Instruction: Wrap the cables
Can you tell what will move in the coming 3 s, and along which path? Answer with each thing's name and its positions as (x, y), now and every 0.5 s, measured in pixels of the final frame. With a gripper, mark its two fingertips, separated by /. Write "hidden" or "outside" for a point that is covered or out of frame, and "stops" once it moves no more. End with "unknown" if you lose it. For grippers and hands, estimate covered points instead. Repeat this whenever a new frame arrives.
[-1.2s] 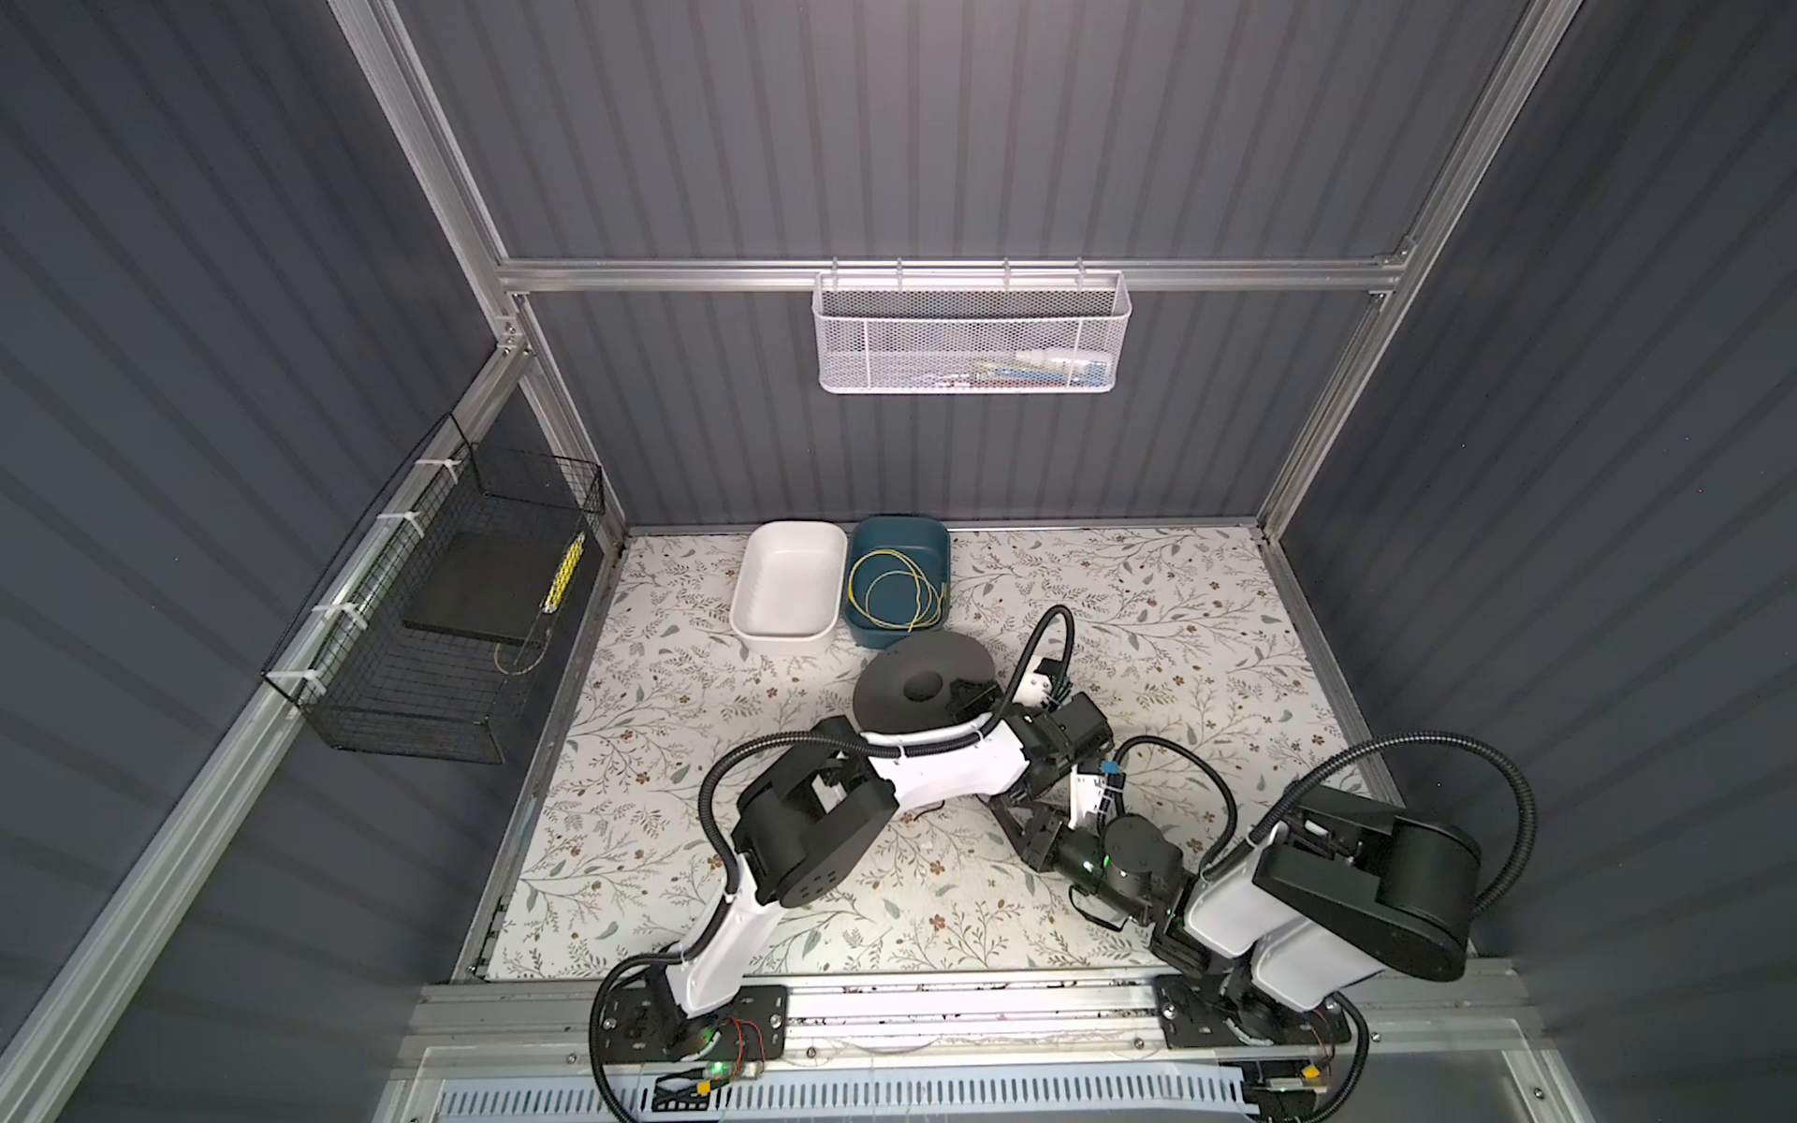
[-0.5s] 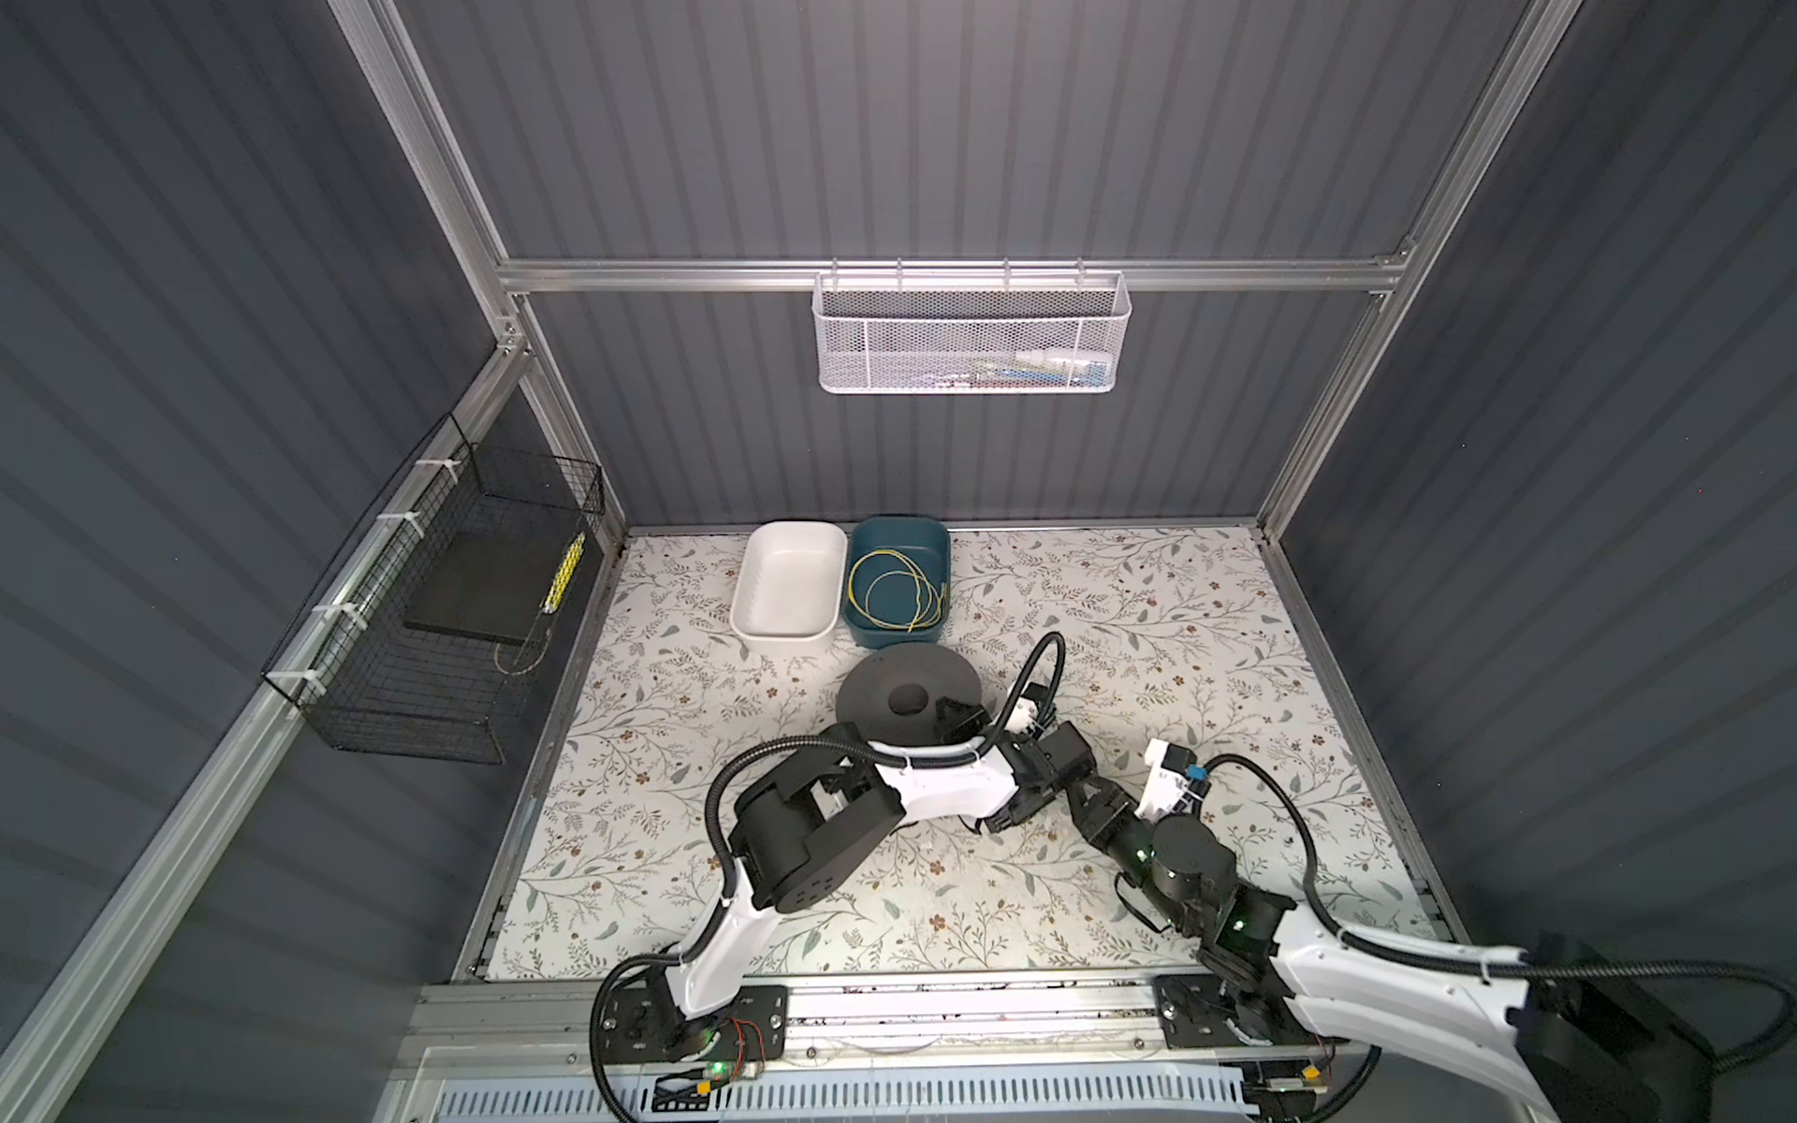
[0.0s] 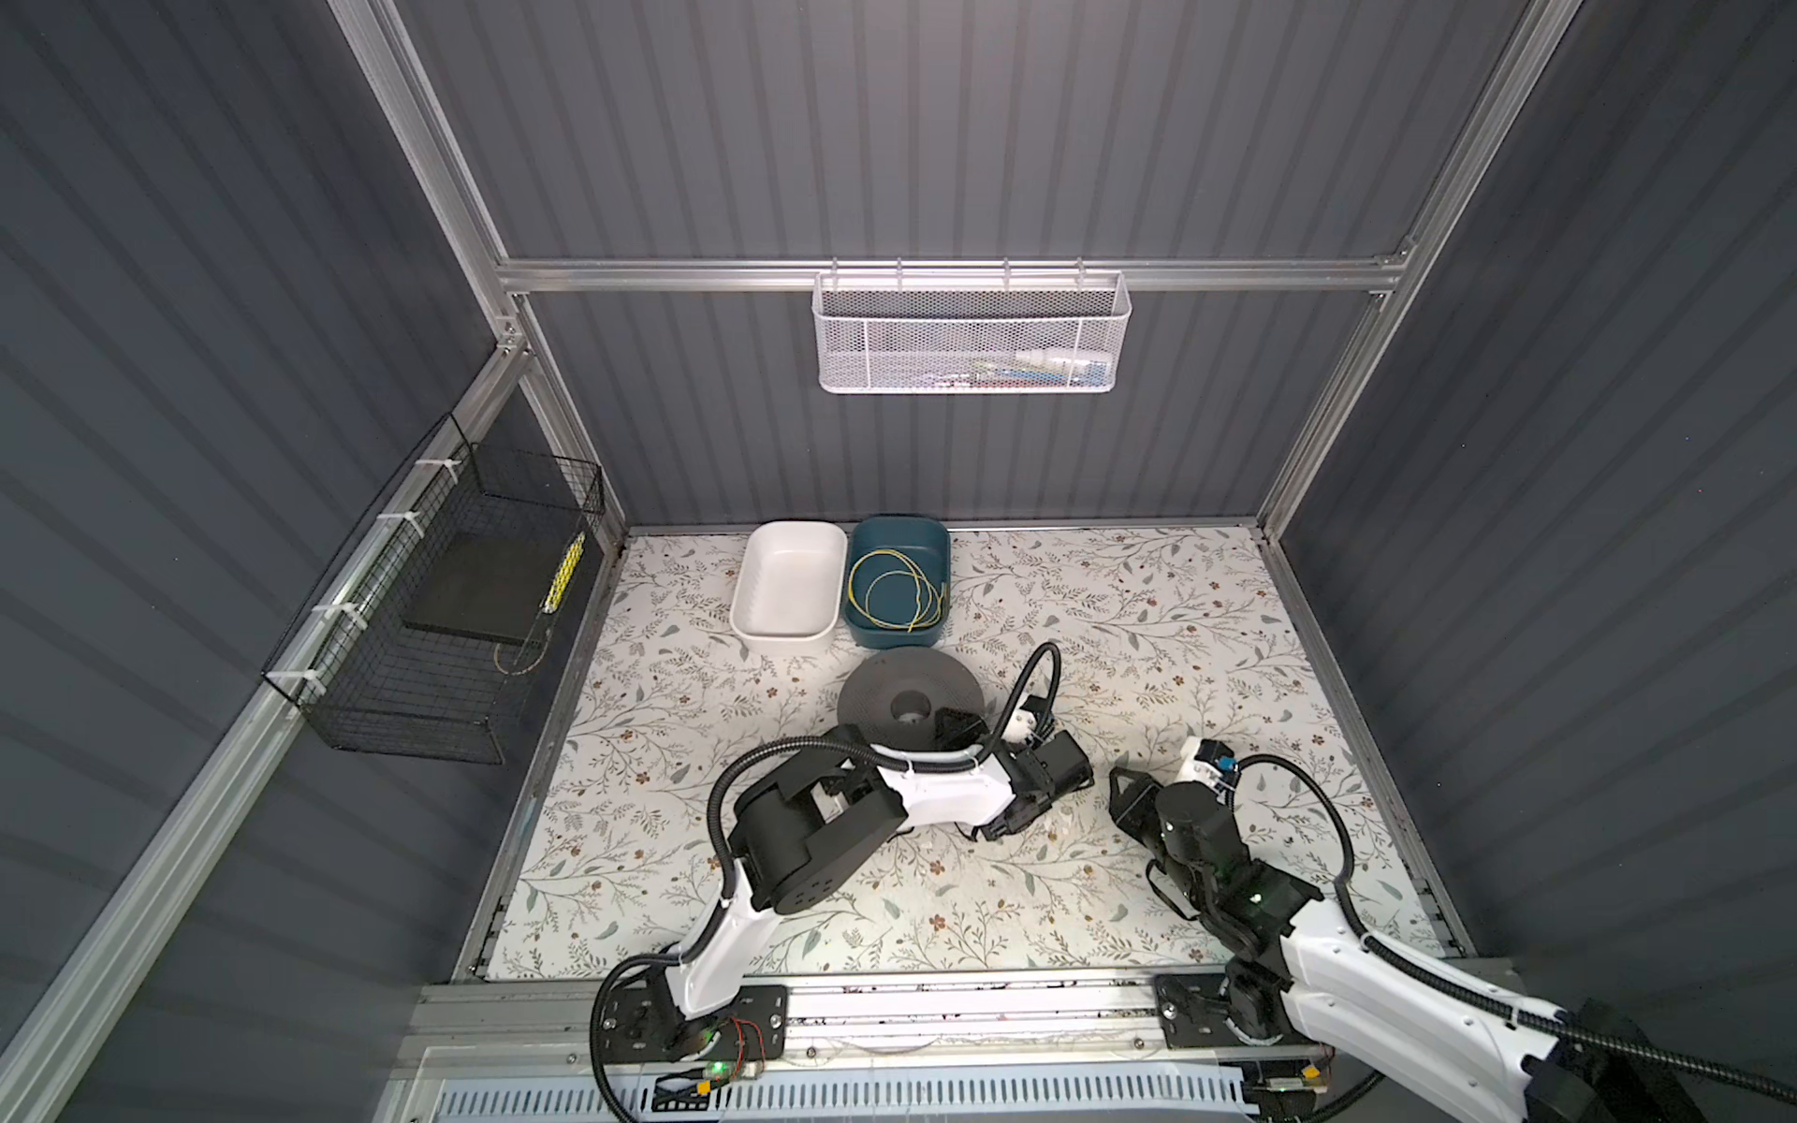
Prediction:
robot's left gripper: (940, 715)/(947, 728) (952, 711)/(992, 767) (926, 672)/(983, 727) (738, 686)/(809, 706) (702, 704)/(769, 705) (692, 680)/(758, 674) (692, 683)/(758, 677)
robot's right gripper: (1115, 770)/(1133, 783) (1141, 738)/(1164, 754) (1118, 683)/(1175, 705) (1121, 667)/(1192, 661) (1160, 688)/(1229, 689) (1171, 658)/(1239, 665) (1171, 659)/(1239, 667)

